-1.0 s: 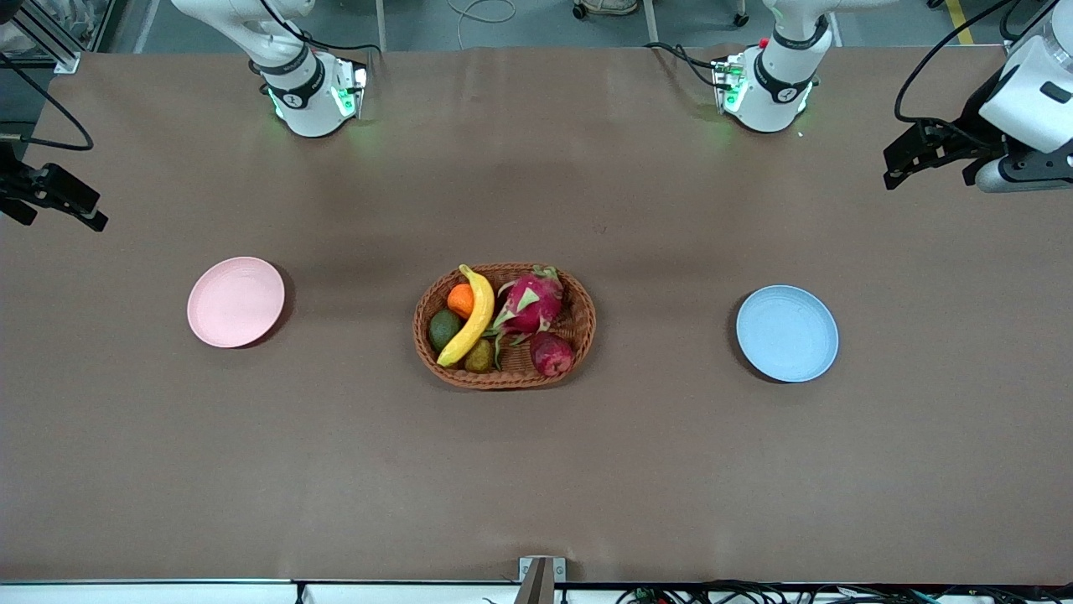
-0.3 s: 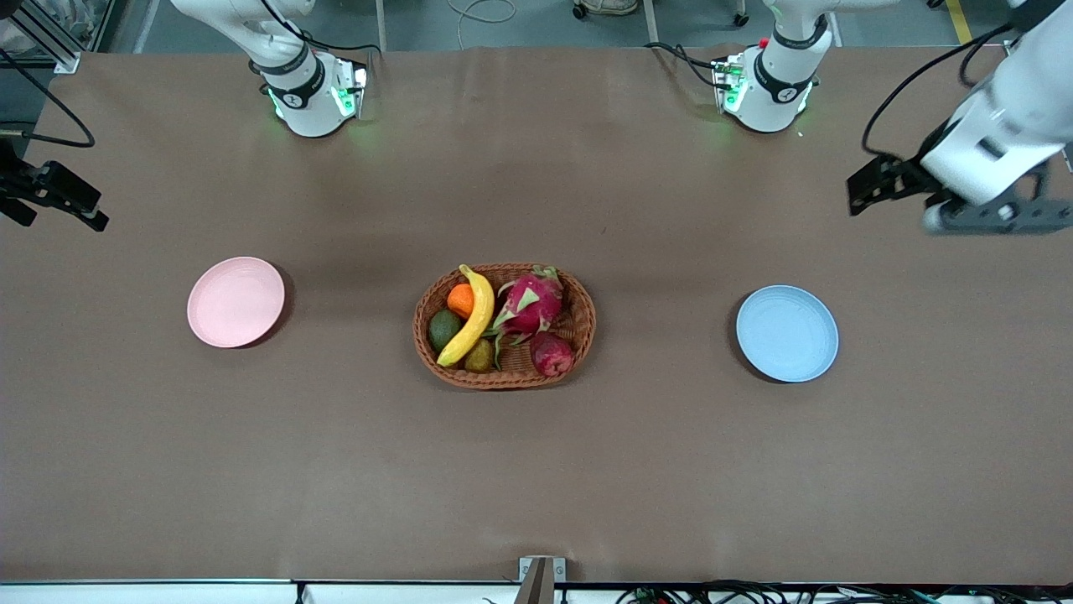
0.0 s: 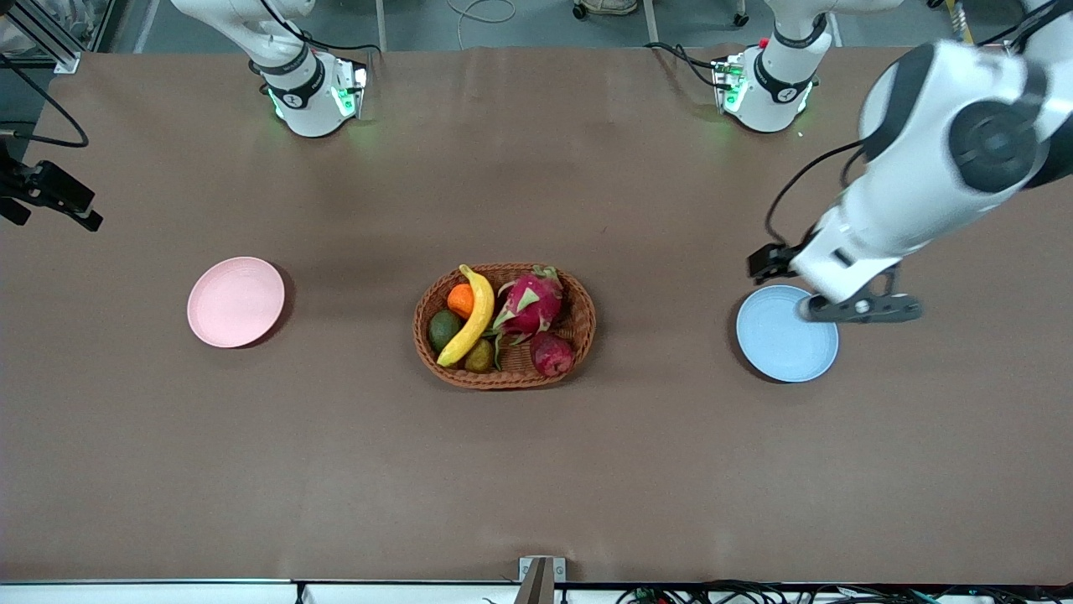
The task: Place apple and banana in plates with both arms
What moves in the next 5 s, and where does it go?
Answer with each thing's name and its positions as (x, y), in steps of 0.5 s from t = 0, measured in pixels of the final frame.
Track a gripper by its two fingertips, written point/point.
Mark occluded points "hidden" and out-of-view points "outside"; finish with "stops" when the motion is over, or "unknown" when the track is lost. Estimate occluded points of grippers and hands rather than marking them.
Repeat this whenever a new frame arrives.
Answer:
dark red apple: (552, 354) (552, 354) (552, 354) (552, 354) (552, 354) (594, 349) (727, 332) (789, 327) (790, 333) (791, 340) (790, 342)
yellow banana: (474, 317) (474, 317) (474, 317) (474, 317) (474, 317) (474, 317) (474, 317) (474, 317) (474, 318) (437, 322) (329, 331)
robot's left gripper: (763, 277)/(825, 278) (646, 323)/(697, 308) (568, 345)/(609, 320) (535, 366)/(571, 340) (534, 369)/(566, 345) (571, 369)/(600, 345) (716, 344)/(752, 326) (781, 338)/(817, 327) (774, 347)/(807, 339) (769, 355)/(810, 345) (783, 367)/(831, 358)
robot's right gripper: (28, 218)/(95, 223) (55, 231)/(120, 235) (174, 295)/(232, 292) (294, 315)/(349, 313) (400, 316)/(448, 327) (441, 325)/(476, 341) (449, 324)/(481, 339) (457, 322)/(484, 336) (463, 325)/(481, 333) (453, 325)/(470, 333) (311, 338)/(331, 343)

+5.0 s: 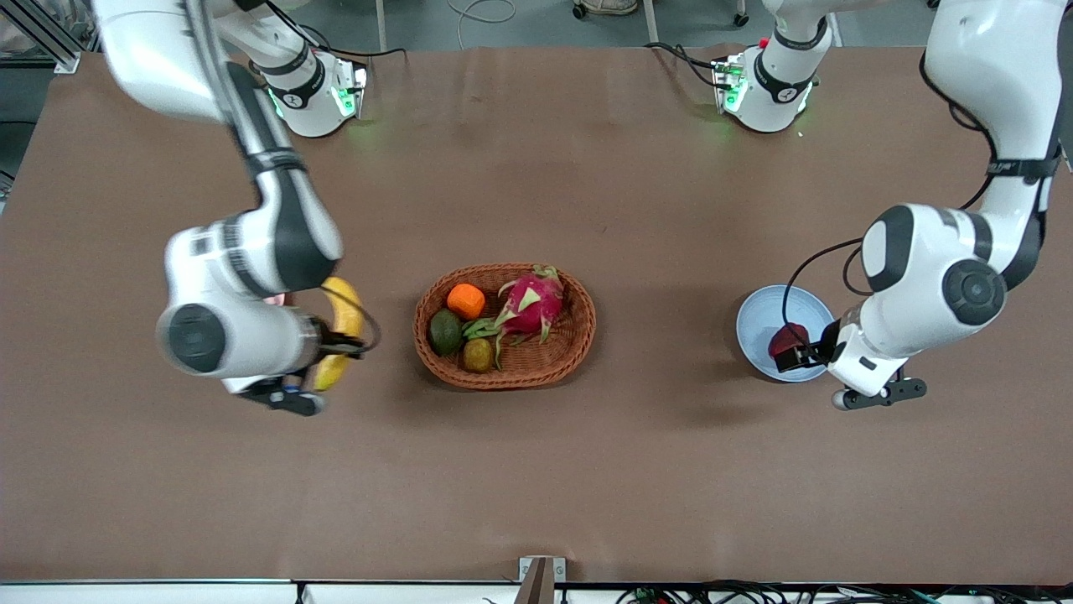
yellow banana: (340, 332) (226, 323) (216, 306) (219, 297) (225, 293) (243, 288) (255, 285) stops
robot's left gripper: (781, 368)/(828, 359) (837, 340)/(895, 331) (913, 269)/(984, 265) (894, 202)/(968, 200) (892, 175)/(965, 172) (889, 176)/(962, 173) stops
robot's right gripper: (328, 336)/(348, 342) (217, 328)/(237, 330) (213, 309)/(231, 309) (218, 300)/(235, 300) (221, 296)/(238, 296) (221, 295)/(246, 295) (119, 296)/(171, 296) (24, 275)/(87, 279) (7, 276)/(76, 279) outside/(52, 277) outside/(63, 251)

